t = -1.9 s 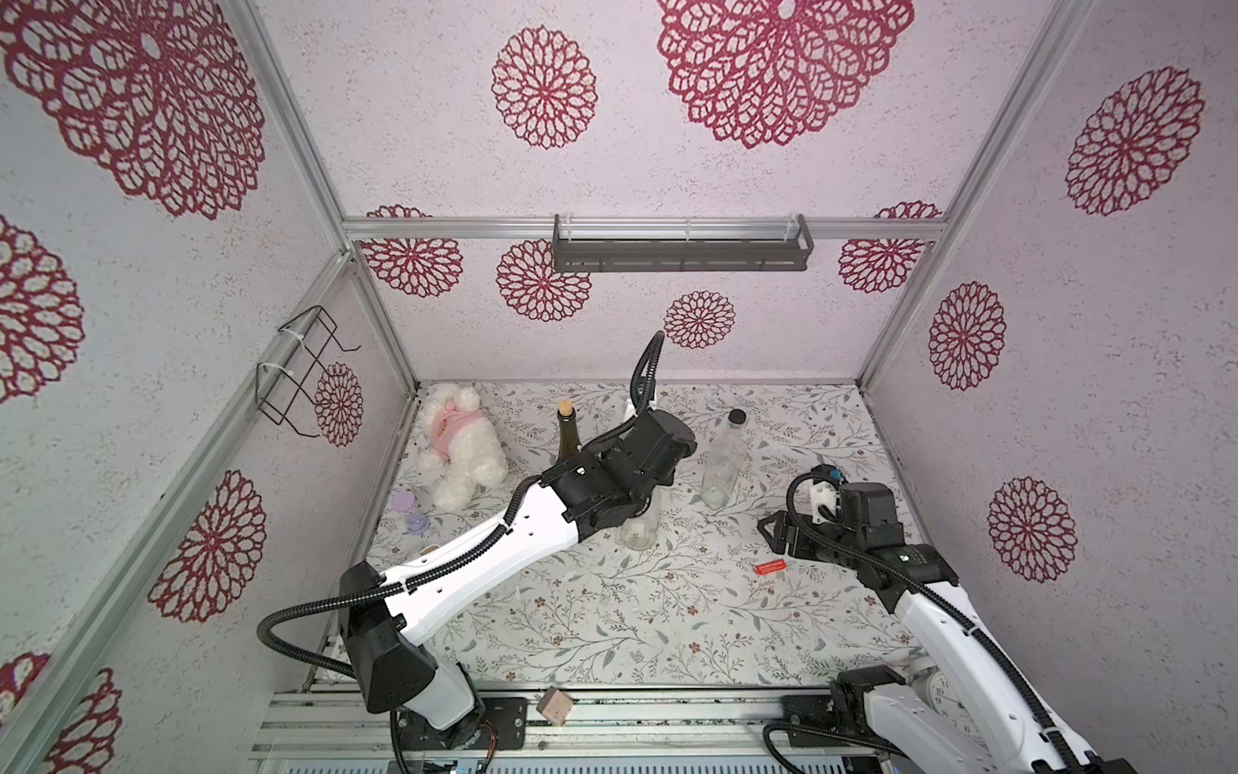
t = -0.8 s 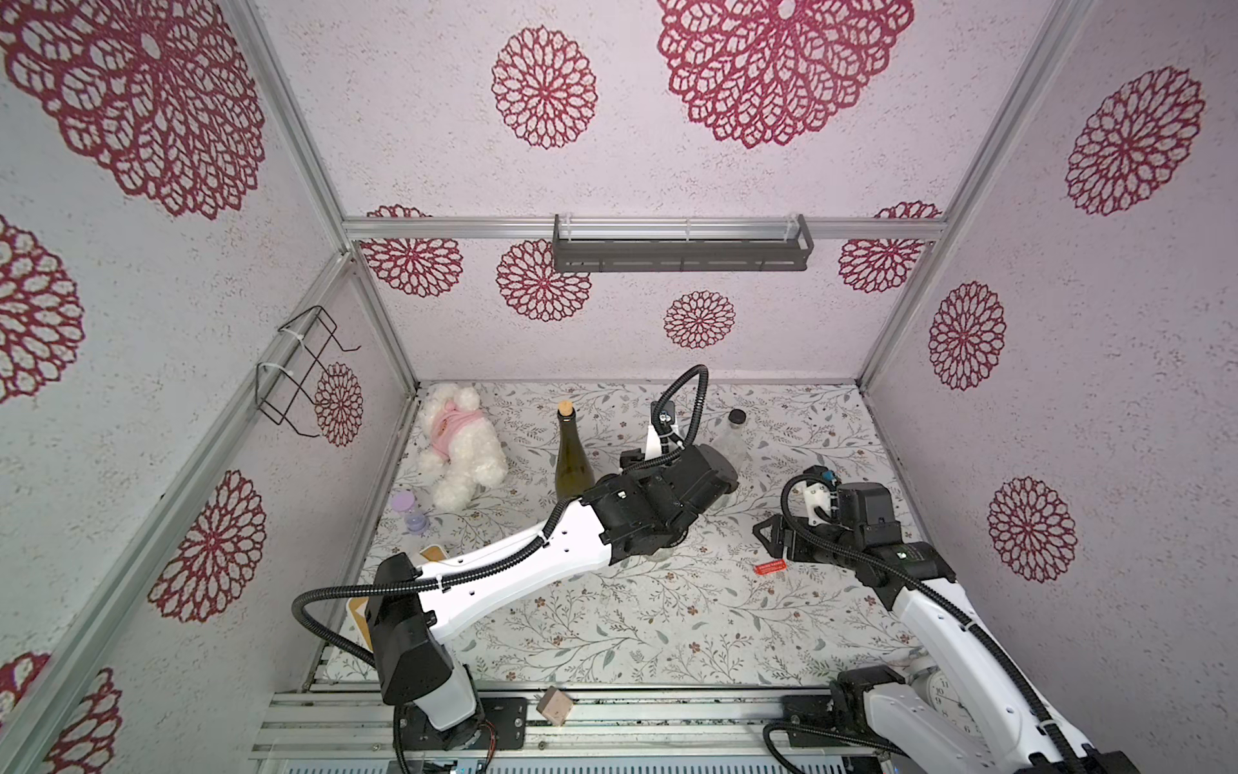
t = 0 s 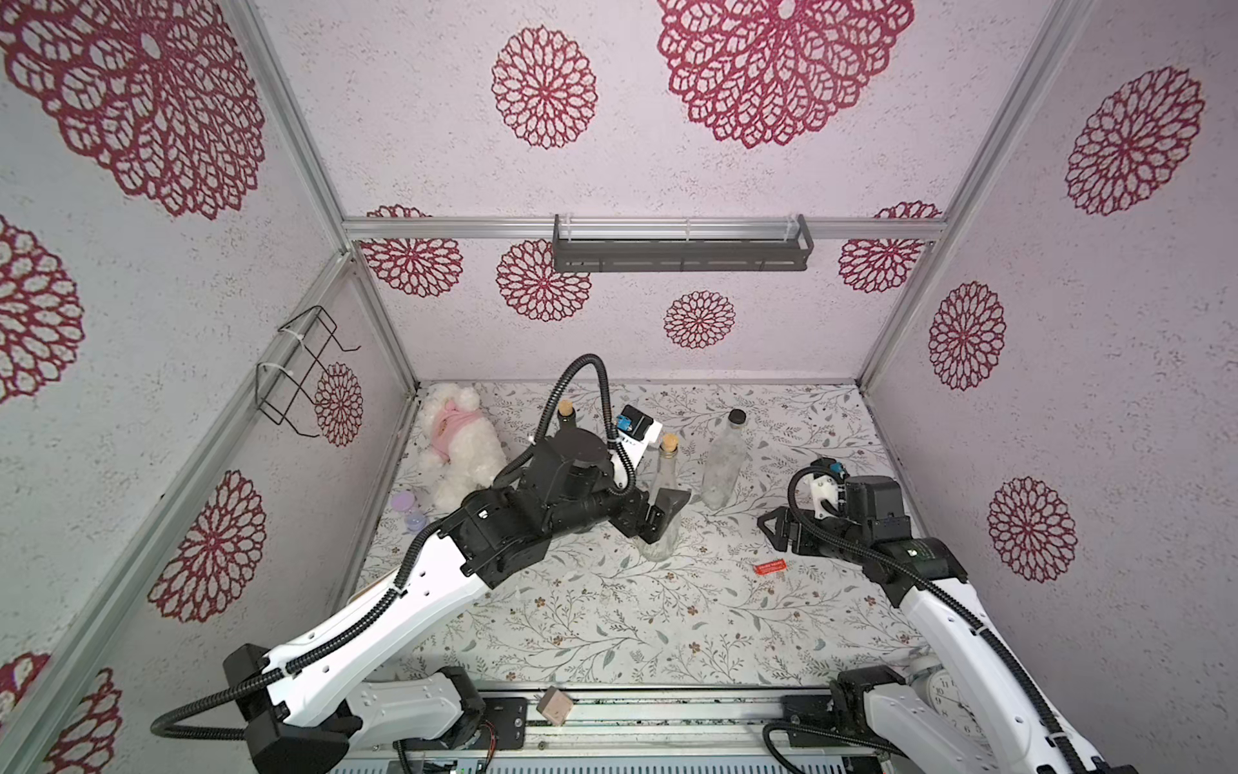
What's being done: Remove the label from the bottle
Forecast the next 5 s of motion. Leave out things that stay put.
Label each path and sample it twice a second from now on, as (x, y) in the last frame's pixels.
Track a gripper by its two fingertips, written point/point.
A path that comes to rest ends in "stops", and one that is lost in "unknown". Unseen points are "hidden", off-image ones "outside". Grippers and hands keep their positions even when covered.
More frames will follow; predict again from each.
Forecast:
robot's left gripper: (639, 462)/(686, 495) (638, 452)/(674, 486) (653, 450)/(682, 477) (663, 448)/(682, 465) (666, 447)/(681, 460) (668, 447)/(680, 456) (657, 448)/(674, 455) (657, 449)/(676, 452) (663, 460)/(682, 462) (645, 463)/(705, 469) (630, 456)/(680, 486)

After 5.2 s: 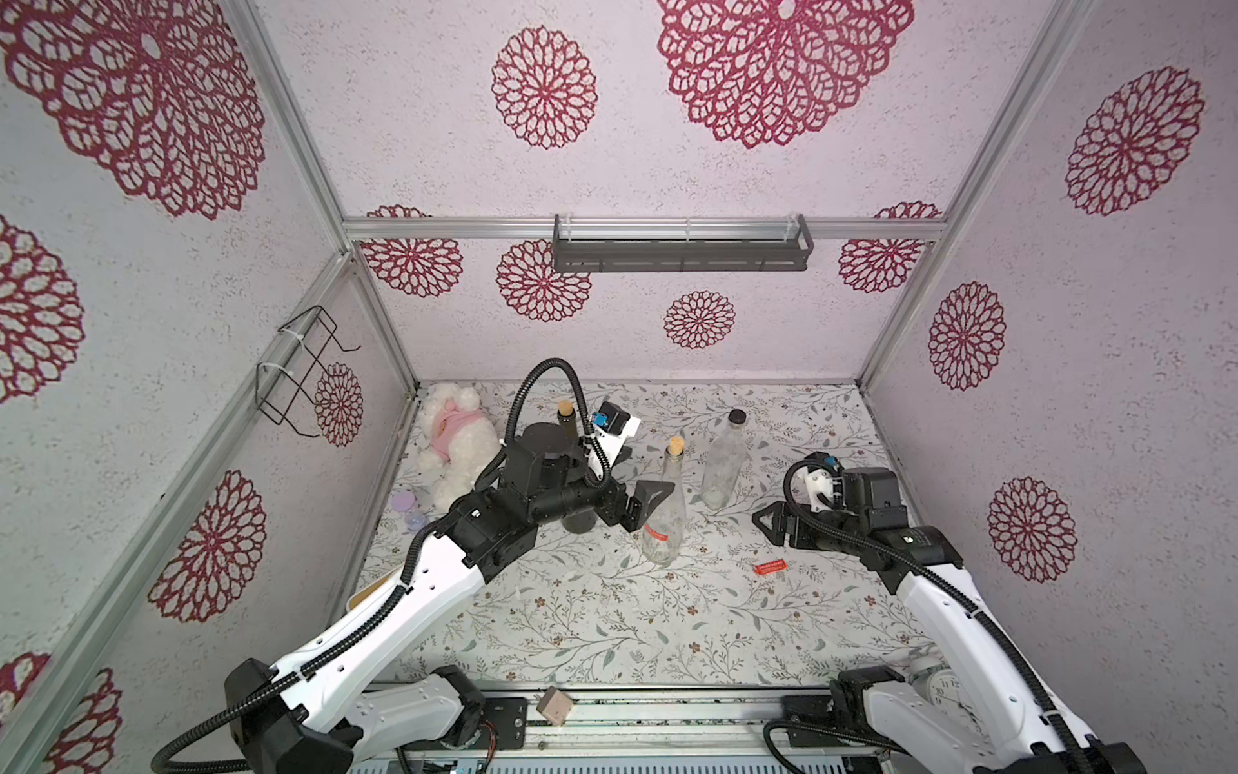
robot's left gripper: (633, 454)/(673, 489) (661, 453)/(690, 483) (669, 453)/(688, 471) (664, 450)/(676, 459) (665, 453)/(680, 462) (665, 450)/(683, 455) (662, 460)/(683, 464) (640, 455)/(697, 462) (630, 458)/(681, 486) (648, 462)/(683, 498) (656, 458)/(681, 485)

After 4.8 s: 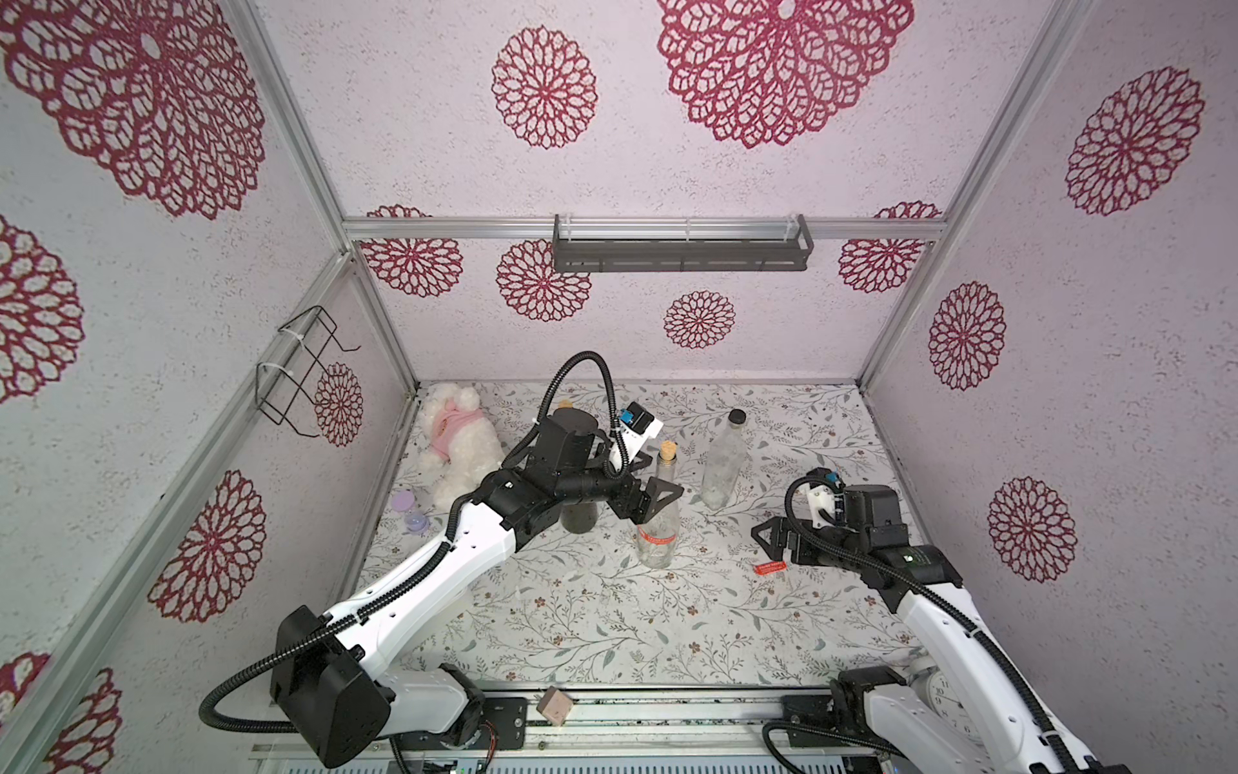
robot's left gripper: (652, 462)/(681, 492) (661, 461)/(682, 482) (668, 456)/(681, 469) (663, 451)/(676, 461) (666, 435)/(685, 442) (668, 452)/(686, 455) (672, 455)/(690, 458) (658, 450)/(715, 456) (662, 454)/(714, 486) (654, 458)/(692, 494) (670, 457)/(695, 483)

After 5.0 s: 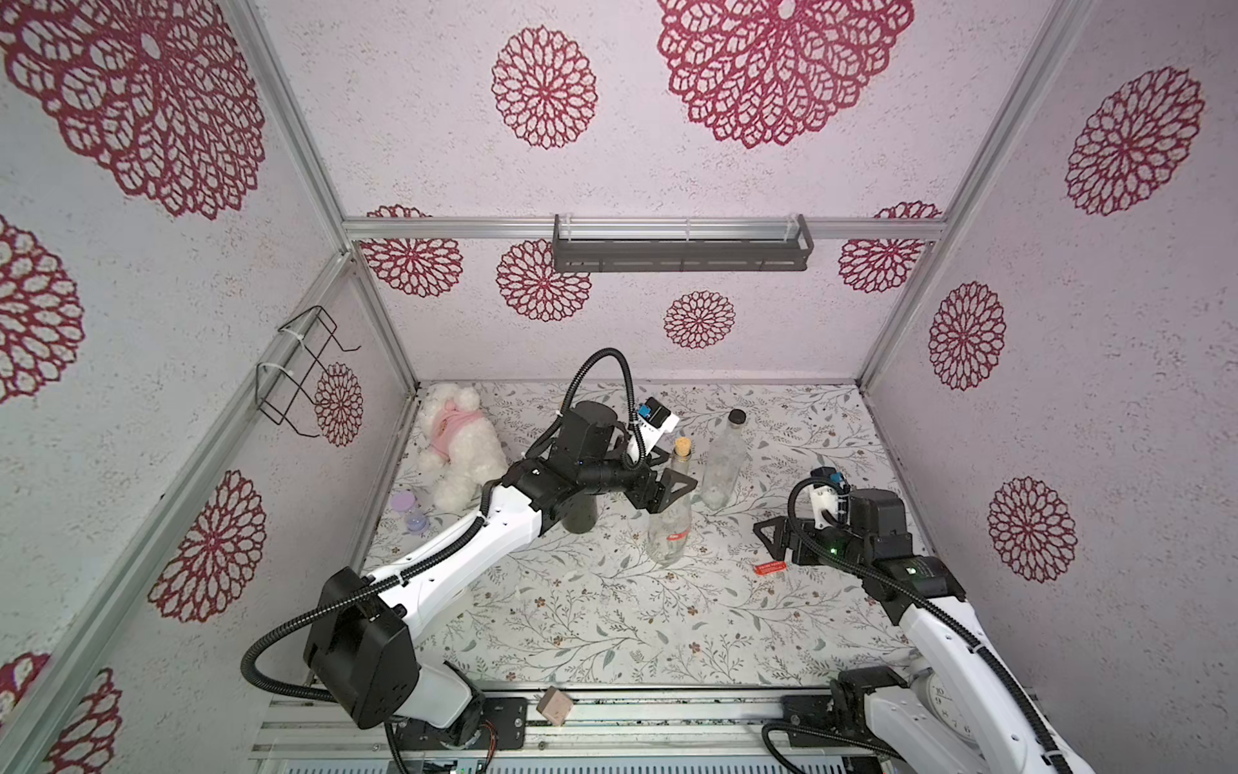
robot's left gripper: (669, 458)/(694, 484) (680, 459)/(694, 474) (678, 454)/(690, 465) (661, 450)/(676, 459) stops
robot's right gripper: (755, 527)/(793, 530) (758, 529)/(796, 531) (760, 528)/(798, 530) (760, 515)/(797, 516) (743, 513)/(770, 511) (705, 528)/(730, 519) (686, 536)/(707, 528) (676, 533)/(692, 526) (670, 526)/(682, 522) stops

